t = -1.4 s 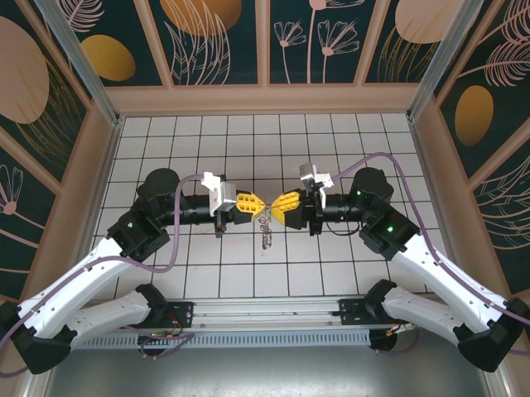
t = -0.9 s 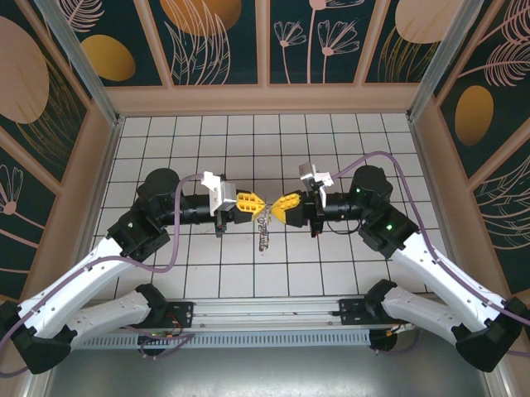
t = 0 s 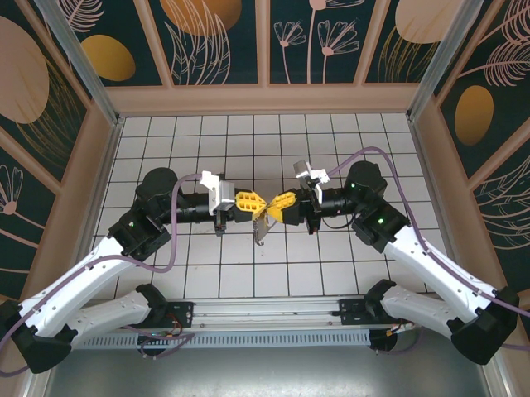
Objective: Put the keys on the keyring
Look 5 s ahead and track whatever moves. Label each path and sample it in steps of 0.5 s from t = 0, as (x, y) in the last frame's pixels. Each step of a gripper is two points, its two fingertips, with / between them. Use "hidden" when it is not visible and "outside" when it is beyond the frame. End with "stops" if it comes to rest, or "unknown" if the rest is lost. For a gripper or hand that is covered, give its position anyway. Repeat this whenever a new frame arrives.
metal keyring holder with rings: (263, 224) (261, 223) (262, 224) (264, 224) (267, 223) (269, 221) (270, 214) (269, 207) (267, 205) stops
key with yellow tag: (272, 210) (272, 209) (272, 208) (274, 208) (276, 208) (278, 206) (279, 198) (277, 194) (273, 204) (269, 214) (269, 222)
robot's left gripper: (265, 204)/(265, 204) (266, 203)/(266, 203) (266, 205)/(266, 205) (266, 205)/(266, 205) (266, 203)/(266, 203) (266, 201)/(266, 201) (262, 186)/(267, 202) (242, 187)/(254, 200) (230, 189)/(246, 199) (232, 187)/(248, 197) (238, 182)/(259, 195)
robot's right gripper: (269, 210)/(269, 210) (268, 208)/(268, 208) (269, 207)/(269, 207) (270, 208)/(270, 208) (272, 207)/(272, 207) (275, 203)/(275, 203) (279, 191)/(279, 191) (275, 179)/(275, 179) (261, 158)/(261, 158) (268, 196)/(268, 196) (276, 217)/(281, 217)

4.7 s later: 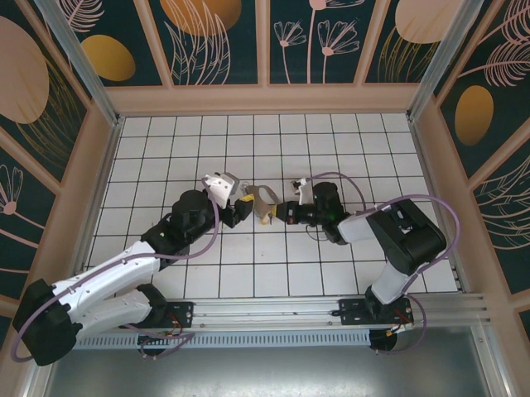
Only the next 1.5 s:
key with yellow tag: (267, 218) (271, 225) (272, 230) (272, 230)
robot's left gripper: (236, 185)/(252, 195) (234, 180)/(260, 193) (180, 181)/(208, 176) (136, 184)/(166, 174)
robot's right gripper: (273, 209)/(273, 209) (276, 210)/(290, 207) (345, 174)/(374, 178) (359, 184)/(387, 189)

